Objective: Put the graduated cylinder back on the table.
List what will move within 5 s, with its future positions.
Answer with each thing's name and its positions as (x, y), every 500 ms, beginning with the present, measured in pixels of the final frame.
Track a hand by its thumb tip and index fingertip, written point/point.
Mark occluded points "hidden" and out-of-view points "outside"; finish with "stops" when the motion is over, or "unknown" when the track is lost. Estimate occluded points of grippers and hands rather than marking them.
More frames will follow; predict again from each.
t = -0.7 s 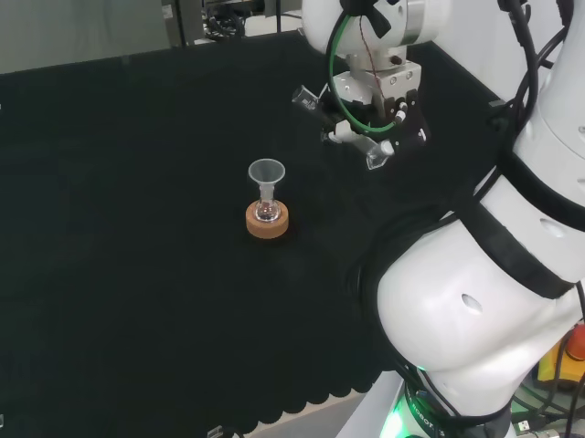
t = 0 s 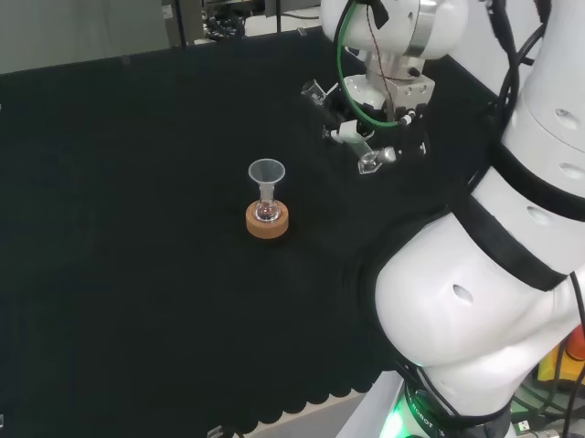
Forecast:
clear glass graduated cylinder: (340, 128) (351, 95) (361, 63) (339, 107) (329, 130) (329, 134) (328, 137) (329, 138) stops
five-fingered robot hand: (324, 130)/(324, 108) (334, 99)/(336, 78) (343, 67)/(347, 49) (323, 108)/(326, 93) (314, 129)/(316, 116) (314, 132)/(316, 120) (314, 135)/(316, 123) (314, 136)/(316, 125) stops

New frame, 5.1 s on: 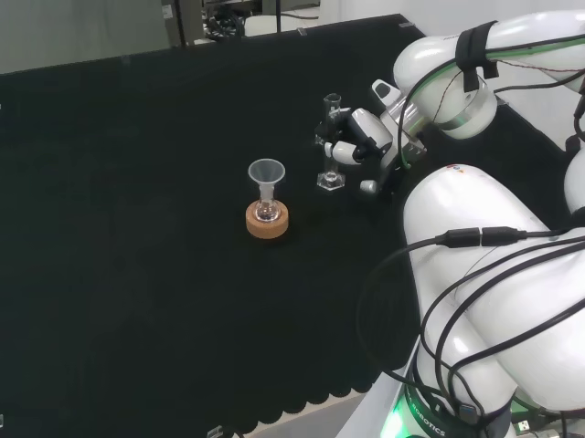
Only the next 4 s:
five-fingered robot hand: (316, 140)/(318, 129) (316, 141)/(318, 128) (316, 142)/(317, 127) (316, 140)/(319, 121) (317, 134)/(322, 110) (318, 129)/(325, 99) (321, 115)/(329, 80) (324, 101)/(332, 62) (324, 103)/(331, 62)

